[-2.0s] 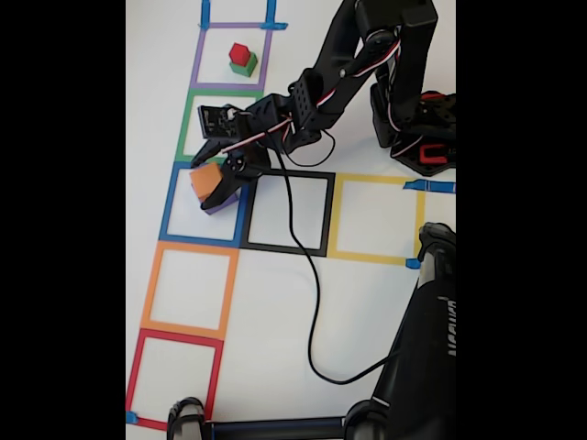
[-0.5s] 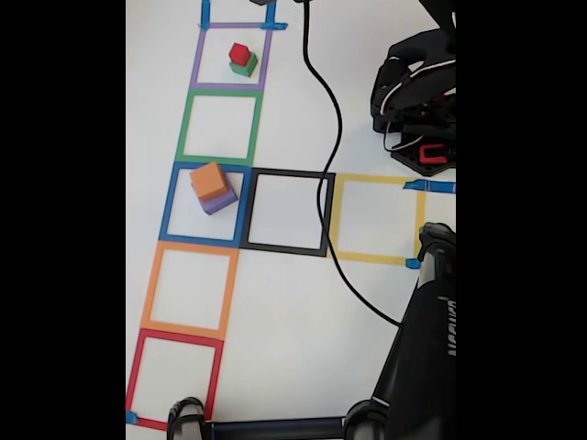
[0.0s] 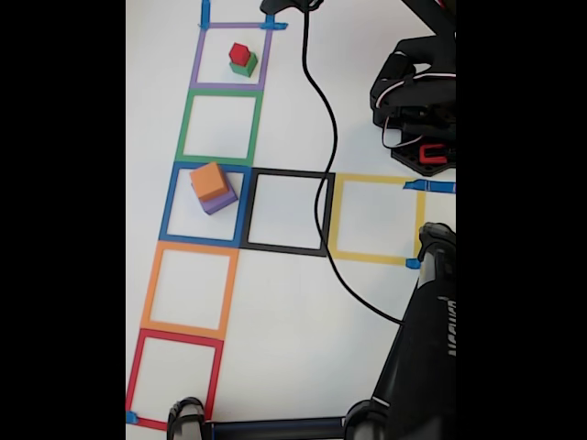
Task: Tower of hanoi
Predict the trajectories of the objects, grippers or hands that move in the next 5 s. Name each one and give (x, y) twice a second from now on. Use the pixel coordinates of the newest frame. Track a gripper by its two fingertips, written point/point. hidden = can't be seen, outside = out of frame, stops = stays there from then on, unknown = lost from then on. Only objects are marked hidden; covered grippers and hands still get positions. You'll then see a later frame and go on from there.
small red cube: (239, 54) (239, 54) (239, 54) (239, 54) (239, 54) (239, 54) (239, 54) (239, 54) (236, 51) (227, 44) (221, 27)
black robot gripper: (272, 0)/(261, 9) (248, 19)/(232, 44) (244, 20)/(226, 52) (242, 25)/(224, 58) (243, 32)/(225, 64) (243, 37)/(227, 67) (242, 41)/(229, 65) (241, 44)/(232, 64) (238, 42)/(230, 61) (230, 36)/(224, 55) (224, 19)/(222, 40)

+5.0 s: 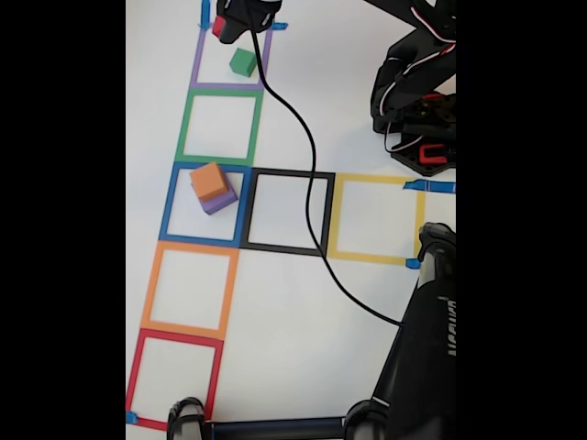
small red cube: (221, 27) (238, 33) (239, 79) (240, 107) (235, 114) (233, 118) stops
black robot gripper: (224, 19)/(222, 40) (242, 25)/(240, 47) (242, 70)/(238, 91) (242, 96)/(237, 118) (235, 102)/(231, 126) (232, 106)/(228, 135) (229, 103)/(224, 133) (224, 88)/(220, 110) (244, 46)/(242, 64) (297, 0)/(290, 3) (291, 4)/(282, 10)

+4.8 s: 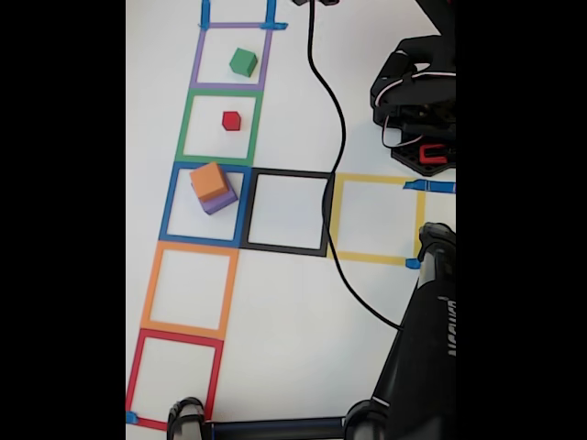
green cube: (243, 62) (243, 62) (243, 62) (243, 62) (243, 62) (243, 62) (243, 61) (245, 57) (239, 55) (224, 42) (224, 33)
black robot gripper: (303, 0)/(293, 0) (268, 11)/(258, 30) (255, 17)/(240, 48) (253, 20)/(231, 60) (253, 33)/(230, 72) (251, 43)/(231, 79) (249, 46)/(234, 75) (250, 46)/(238, 69) (244, 45)/(232, 68) (229, 31)/(222, 55) (226, 22)/(226, 49)

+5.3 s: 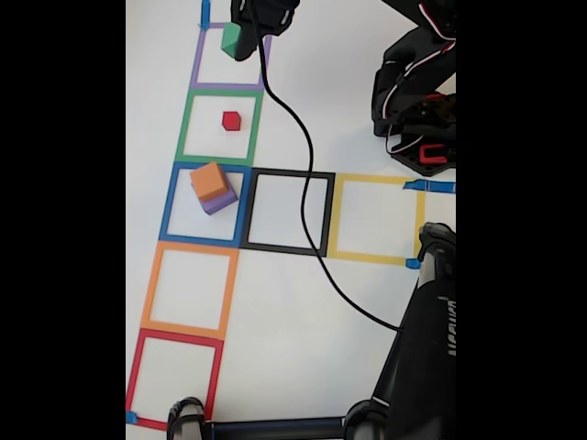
green cube: (235, 40) (233, 99) (212, 149) (201, 165) (198, 169) (199, 171) (201, 172) stops
black robot gripper: (237, 28)/(238, 59) (233, 82)/(237, 118) (211, 133)/(215, 166) (200, 149)/(204, 180) (197, 153)/(201, 185) (198, 154)/(202, 187) (199, 156)/(204, 189) (200, 156)/(207, 192) (191, 156)/(200, 198) (186, 143)/(194, 178) (227, 65)/(230, 82)

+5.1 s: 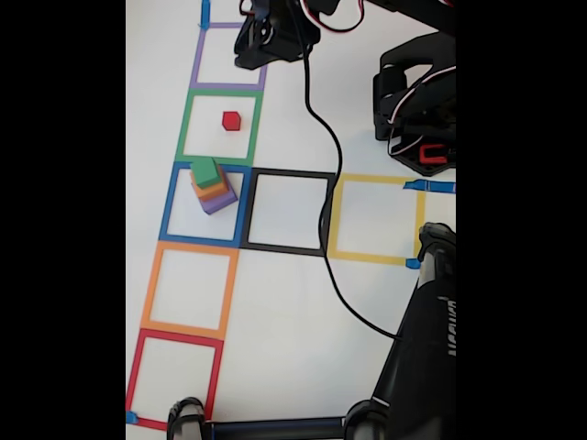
small red cube: (231, 121) (231, 121) (231, 121) (231, 121) (231, 121) (231, 121) (231, 121) (231, 121) (231, 119) (230, 116) (212, 106)
black robot gripper: (236, 49)/(237, 63) (242, 42)/(237, 68) (245, 41)/(235, 77) (234, 63)/(224, 103) (230, 79)/(221, 120) (232, 88)/(223, 129) (230, 98)/(224, 138) (230, 105)/(225, 140) (231, 107)/(227, 131) (231, 106)/(227, 126) (214, 94)/(208, 117)

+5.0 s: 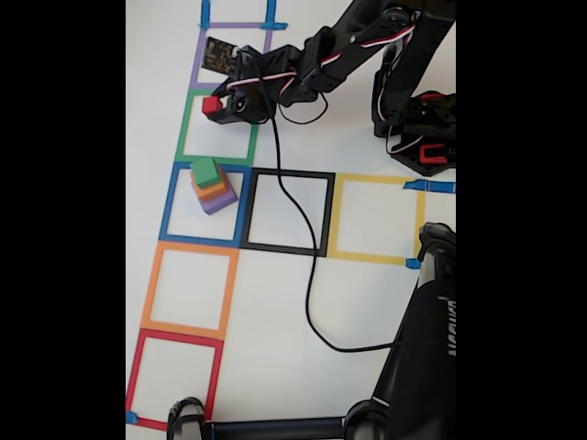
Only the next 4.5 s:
small red cube: (212, 106) (215, 78) (210, 107) (206, 136) (202, 160) (197, 160) (193, 160) (196, 162) (200, 163) (202, 164)
black robot gripper: (214, 94)/(208, 117) (216, 68)/(216, 91) (211, 96)/(212, 120) (205, 124)/(208, 148) (200, 147)/(204, 172) (195, 147)/(199, 172) (191, 148)/(194, 173) (192, 149)/(198, 180) (194, 150)/(201, 186) (194, 151)/(203, 190)

